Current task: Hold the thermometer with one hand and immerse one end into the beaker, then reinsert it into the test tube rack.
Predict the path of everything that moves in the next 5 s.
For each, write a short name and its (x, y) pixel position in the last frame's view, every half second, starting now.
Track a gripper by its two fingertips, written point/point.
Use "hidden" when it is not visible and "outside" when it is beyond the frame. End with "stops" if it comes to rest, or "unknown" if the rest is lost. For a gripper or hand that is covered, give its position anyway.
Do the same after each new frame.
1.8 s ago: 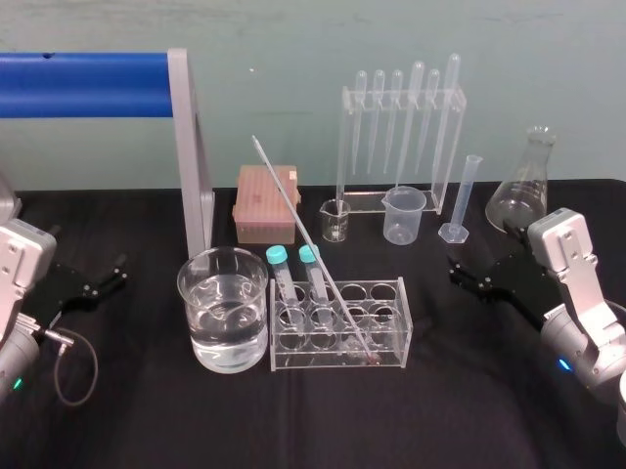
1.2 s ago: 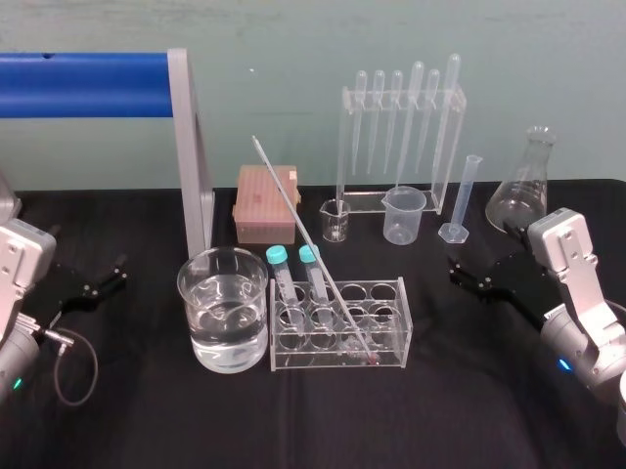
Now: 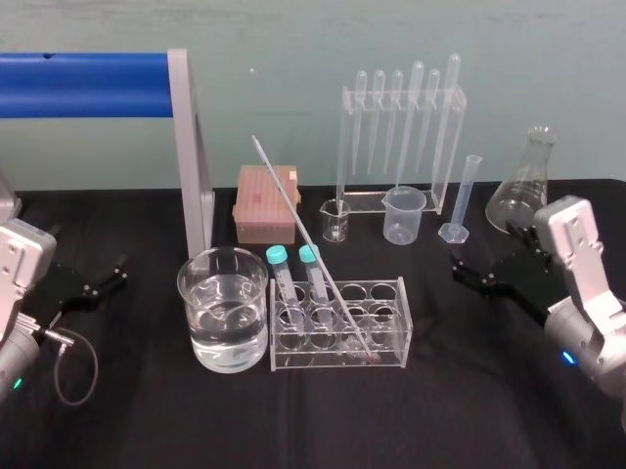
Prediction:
glass thermometer: (314, 250) (314, 250) (314, 250) (314, 250) (314, 250) (314, 250) (316, 249) (315, 242) (329, 180) (312, 117) (247, 94)
robot's right gripper: (453, 249)/(504, 223) (366, 221)/(412, 190) (298, 222)/(337, 184) (260, 217)/(301, 182) (256, 216)/(297, 181) (265, 208)/(289, 187) (278, 201)/(284, 196) (280, 199)/(283, 196) (304, 141)/(307, 138) (331, 1)/outside (226, 7)/(229, 4)

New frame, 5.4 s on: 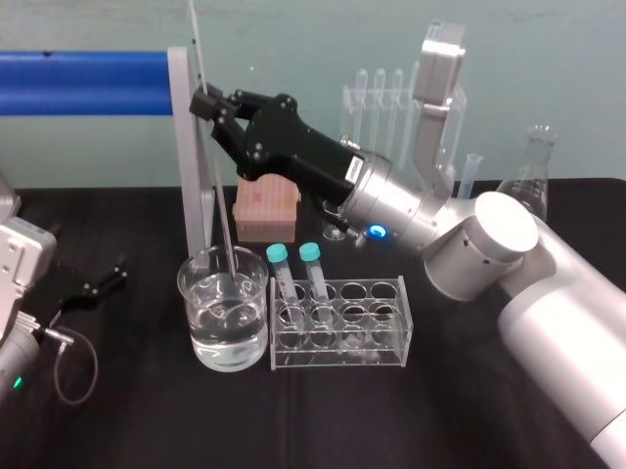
glass thermometer: (212, 141) (208, 195) (207, 216) (208, 222) (207, 223) (207, 224) (208, 227) (208, 229) (209, 230) (210, 233) (210, 236)
robot's right gripper: (194, 93)/(197, 90) (183, 151)/(186, 147) (183, 171)/(186, 167) (184, 173)/(186, 170) (184, 173)/(186, 170) (182, 177)/(185, 173) (184, 180)/(187, 177) (184, 182)/(187, 179) (184, 184)/(186, 181) (185, 187)/(188, 184) (185, 190)/(187, 187)

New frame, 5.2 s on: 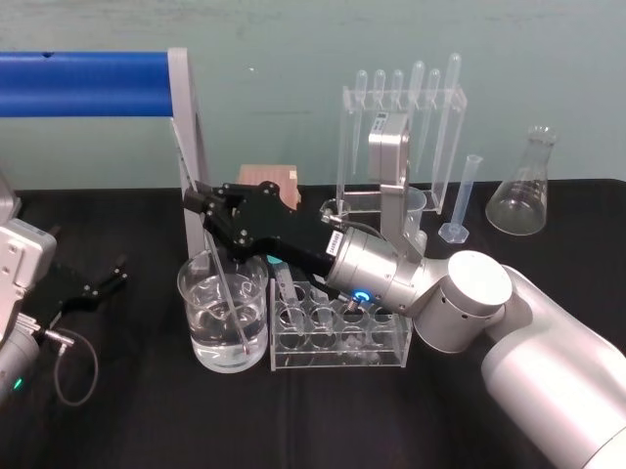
glass thermometer: (210, 236) (210, 238) (211, 238) (211, 237) (211, 235) (211, 229) (222, 174) (289, 56) (323, 110) (357, 164) (359, 195)
robot's right gripper: (185, 192)/(187, 188) (185, 194)/(187, 191) (186, 195)/(188, 191) (186, 191)/(188, 187) (186, 188)/(189, 184) (185, 189)/(188, 186) (193, 125)/(196, 122) outside (386, 71)/(389, 68) (365, 115)/(368, 112) (353, 142)/(356, 139)

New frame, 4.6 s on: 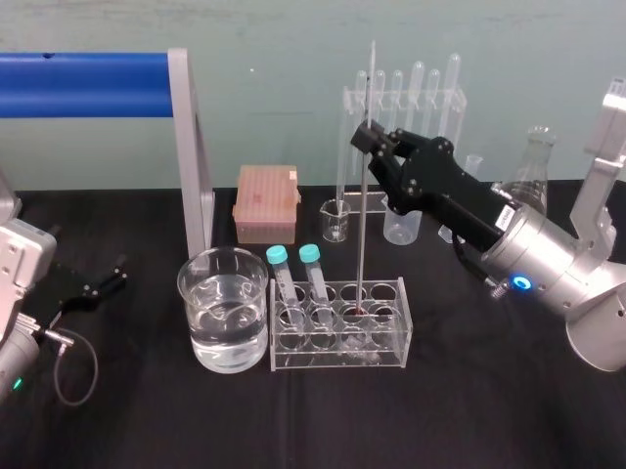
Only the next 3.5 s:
glass thermometer: (366, 179) (357, 201) (347, 225) (341, 238) (338, 240) (328, 245) (323, 245) (321, 245)
robot's right gripper: (357, 126)/(360, 124) (350, 147)/(353, 144) (333, 178)/(336, 175) (324, 194)/(327, 191) (322, 195)/(326, 190) (310, 202)/(330, 178) (310, 202)/(347, 163) (430, 208)/(481, 192)

